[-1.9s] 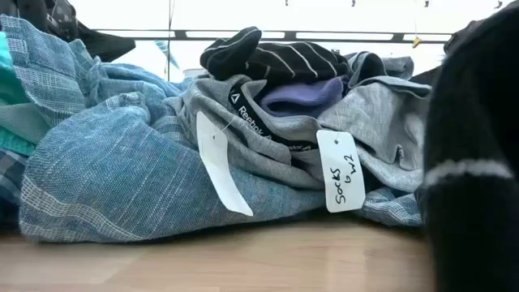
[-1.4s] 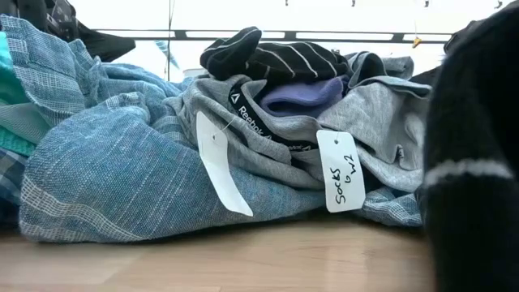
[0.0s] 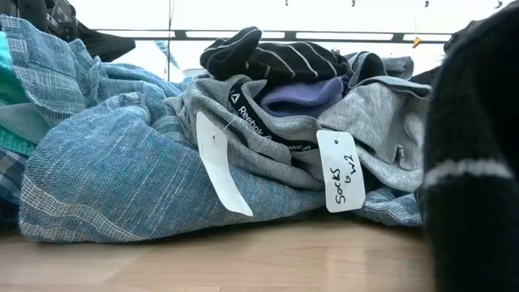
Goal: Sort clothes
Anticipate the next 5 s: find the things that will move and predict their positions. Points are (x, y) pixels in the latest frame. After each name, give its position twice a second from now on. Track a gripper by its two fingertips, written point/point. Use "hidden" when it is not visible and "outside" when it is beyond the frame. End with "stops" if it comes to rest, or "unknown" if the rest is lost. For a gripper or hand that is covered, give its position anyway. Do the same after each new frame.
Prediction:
black sock with white stripes: (276, 58) (276, 58) (276, 58) (276, 58) (276, 58) (276, 58) (276, 58) (276, 58) (276, 58) (280, 53) (262, 14)
robot's right gripper: (401, 85)/(394, 95) (401, 85)/(394, 95) (401, 85)/(394, 95) (401, 85)/(394, 95) (398, 82)/(393, 92) (397, 52)/(394, 65) (413, 4)/(405, 17) outside (310, 6)/(301, 23) (311, 51)/(309, 55) outside

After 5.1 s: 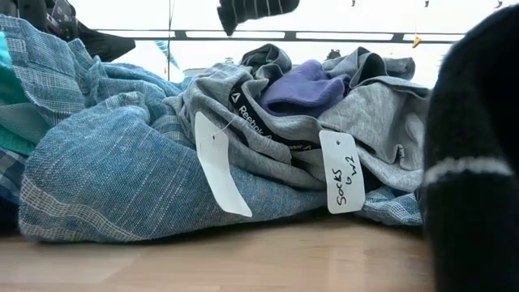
purple sock: hidden hidden hidden hidden hidden hidden (505, 8) (365, 26) hidden hidden hidden
robot's right gripper: outside (312, 45)/(315, 50) outside outside outside outside outside (360, 5)/(360, 5) (302, 31)/(306, 36) outside (316, 7)/(308, 21)

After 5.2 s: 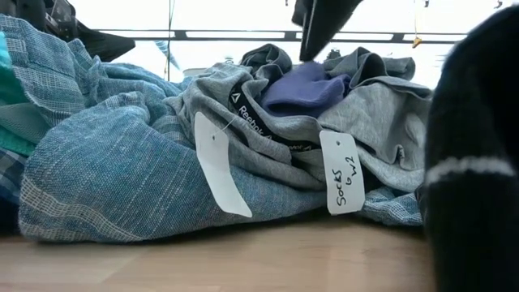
purple sock with paper tag: (304, 92) (316, 37) (282, 14) hidden hidden hidden hidden hidden hidden hidden hidden
black sock with white stripes: (477, 158) (477, 158) (477, 158) (477, 158) (477, 158) (477, 158) (453, 138) (392, 88) (332, 39) hidden hidden
robot's right gripper: (314, 60)/(308, 69) outside outside (321, 25)/(325, 33) outside outside/(463, 15) outside (485, 55)/(485, 55) outside (310, 0)/(313, 3) outside/(327, 4)

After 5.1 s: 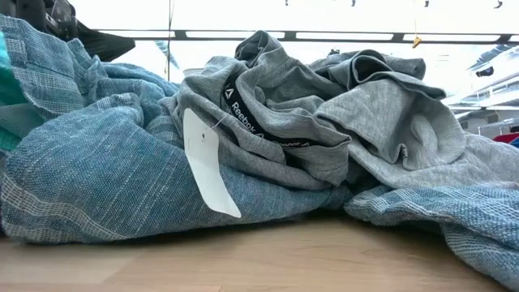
gray Reebok shirt: (279, 112) (279, 112) (279, 112) (279, 112) (279, 112) (274, 120) (332, 88) (345, 67) (284, 61) (251, 65) (253, 75)
light heather gray garment: (414, 141) (414, 141) (414, 141) (414, 141) (414, 141) (410, 140) (432, 144) (438, 145) (423, 145) (415, 146) (415, 146)
robot's left gripper: (133, 43)/(133, 42) (133, 42)/(133, 42) (125, 10)/(125, 9) outside outside (269, 111)/(277, 102) outside outside outside (249, 2)/(249, 2) (245, 28)/(247, 20)
robot's right gripper: outside outside outside outside outside outside outside outside outside (468, 26)/(489, 38) (433, 38)/(452, 48)

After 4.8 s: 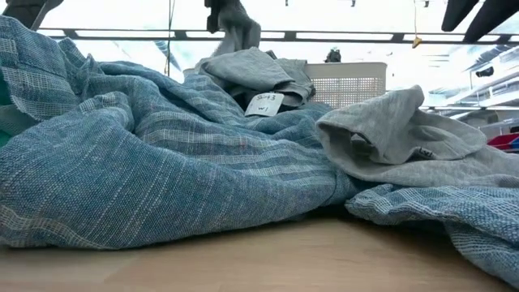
gray Reebok shirt: (251, 71) (255, 80) (255, 80) (255, 80) (255, 84) (254, 73) (259, 68) (264, 82) (264, 82) (263, 77) (263, 60)
robot's left gripper: (247, 23)/(248, 19) (235, 26)/(235, 15) outside outside outside (128, 11)/outside (130, 19)/(126, 5) (129, 22)/(125, 8) stops
robot's right gripper: (447, 35)/(466, 45) (395, 38)/(412, 48) (310, 44)/(323, 53) (260, 34)/(270, 43) (238, 81)/(249, 88) outside outside (266, 14)/(273, 21) (254, 30)/(262, 38) (256, 63)/(261, 67) (266, 19)/(266, 19)

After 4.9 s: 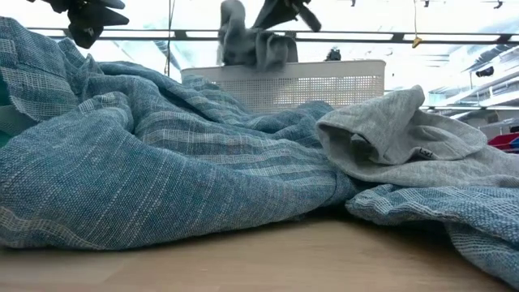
gray Reebok shirt: (259, 58) (279, 67) hidden hidden hidden hidden hidden hidden hidden hidden hidden
light heather gray garment: (415, 146) (415, 146) (415, 146) (415, 146) (415, 146) (413, 156) (413, 154) (413, 154) (413, 154) (413, 155) (423, 163)
robot's left gripper: (129, 23)/(126, 9) (129, 23)/(126, 9) (134, 27)/(131, 12) outside outside outside outside outside outside outside outside
robot's right gripper: (257, 27)/(257, 27) (280, 26)/(284, 28) outside/(329, 3) outside (445, 38)/(432, 46) (398, 149)/(395, 149) outside outside outside (408, 101)/(420, 104) (381, 153)/(381, 152)

